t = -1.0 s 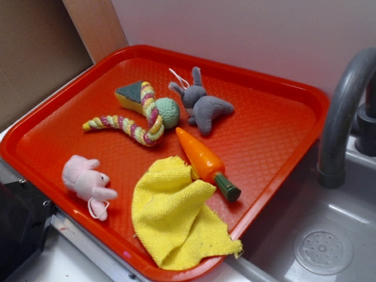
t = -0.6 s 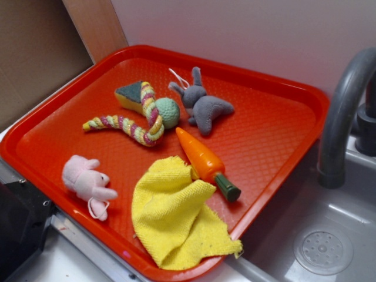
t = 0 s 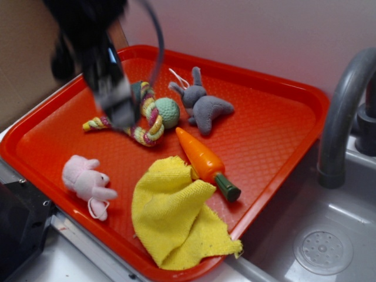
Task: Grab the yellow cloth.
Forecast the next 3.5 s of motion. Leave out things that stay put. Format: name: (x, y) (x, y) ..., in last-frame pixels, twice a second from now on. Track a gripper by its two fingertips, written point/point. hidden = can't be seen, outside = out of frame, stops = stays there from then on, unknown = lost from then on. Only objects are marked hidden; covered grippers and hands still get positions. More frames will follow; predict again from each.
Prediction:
yellow cloth: (177, 215) (178, 216) (180, 221) (180, 223) (175, 221) (169, 214) (105, 120) (43, 28)
orange toy carrot: (207, 163) (207, 163) (221, 150) (242, 123) (244, 119) (267, 112) (272, 110) (272, 110)
black robot gripper: (124, 126)/(122, 83) (139, 203)/(156, 160) (166, 228)/(188, 184) (164, 242)/(188, 206) (164, 222)/(174, 206) (152, 203)/(161, 189) outside outside

